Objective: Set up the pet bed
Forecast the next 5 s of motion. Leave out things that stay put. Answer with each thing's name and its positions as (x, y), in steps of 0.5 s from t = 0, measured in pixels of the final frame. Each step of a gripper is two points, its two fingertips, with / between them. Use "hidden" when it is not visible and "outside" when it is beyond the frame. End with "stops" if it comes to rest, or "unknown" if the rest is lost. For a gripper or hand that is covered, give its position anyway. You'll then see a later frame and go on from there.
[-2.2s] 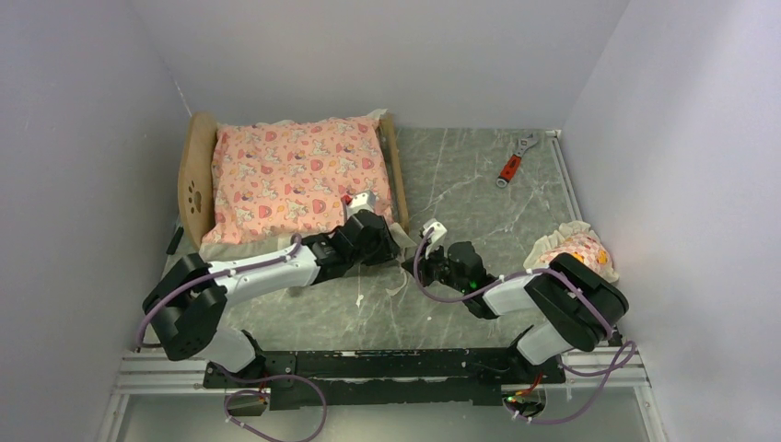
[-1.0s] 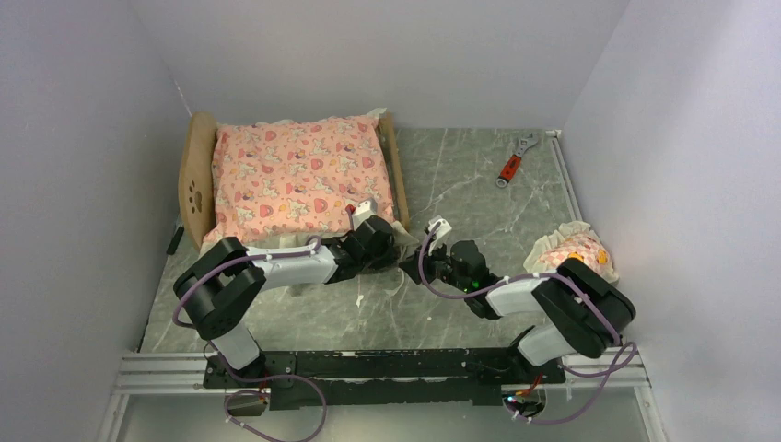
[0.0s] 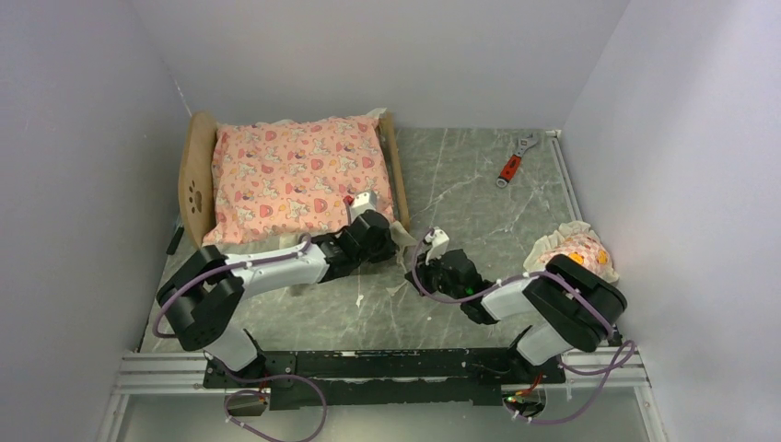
robot's left gripper: (395, 246)/(395, 246) (393, 208)/(393, 208) (382, 185)/(382, 185) (387, 180)/(387, 180) (393, 177)/(393, 177) (411, 245)/(411, 245) (401, 299)/(415, 305) (327, 244)/(355, 246) (286, 260)/(318, 260) (282, 256)/(314, 257) (272, 254)/(305, 253)
robot's right gripper: (406, 275)/(406, 275) (418, 267)/(418, 267) (416, 264)/(416, 264) (419, 264)/(420, 264) (411, 265)/(411, 265) (413, 258)/(414, 258) (421, 247)/(434, 244) (413, 198)/(433, 194) (404, 209)/(414, 208) (407, 206)/(407, 206) (407, 216)/(408, 216)

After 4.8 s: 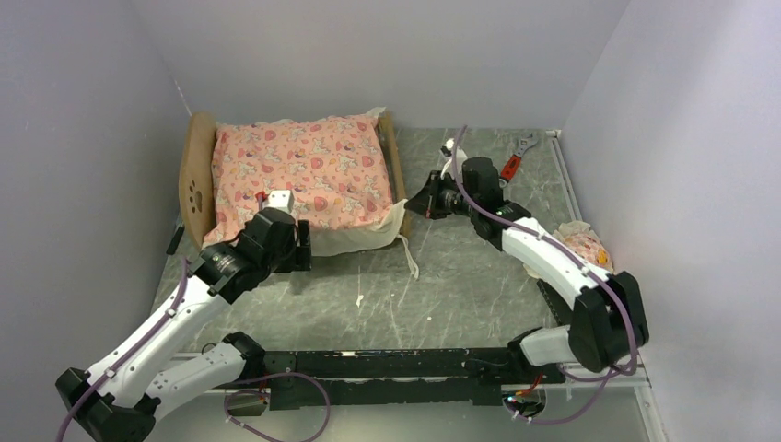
wooden pet bed frame: (295, 184) (295, 184) (295, 184) (299, 186) (337, 203) (365, 209) stops
pink patterned mattress with cream ruffle: (301, 186) (304, 187) (304, 187) (308, 189) (344, 205) (369, 211) stops
small frilled checkered pillow: (571, 260) (571, 260) (571, 260) (571, 260) (571, 260) (571, 260) (571, 260) (570, 260) (553, 238) (480, 142) (336, 157)
robot's left gripper: (276, 255)/(308, 254) (268, 255)/(301, 253) (261, 253)/(294, 249) (247, 249)/(280, 242) (252, 240)/(285, 235) (236, 210)/(272, 207) (228, 221)/(264, 216) (221, 227)/(257, 220) stops
robot's right gripper: (406, 205)/(406, 205) (415, 263)/(416, 263) (410, 199)/(429, 198) (391, 177)/(403, 176) (441, 200)/(444, 200) (467, 211)/(474, 211) (527, 208)/(561, 219) (571, 249)/(593, 264) (574, 247)/(574, 247) (488, 160)/(489, 160) (350, 168)/(350, 168)

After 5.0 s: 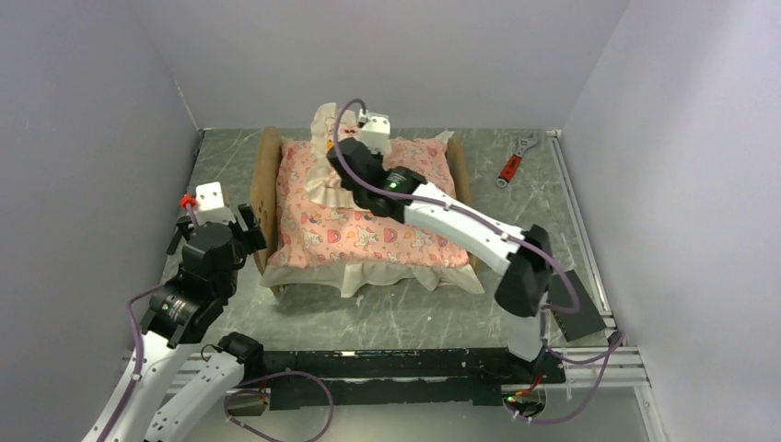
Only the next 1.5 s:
small frilled checkered pillow: (338, 156) (302, 179) (304, 193) (305, 193)
robot's right gripper: (355, 168)/(356, 168) (312, 189)/(312, 189) (305, 208)/(305, 208) (321, 204)/(348, 203)

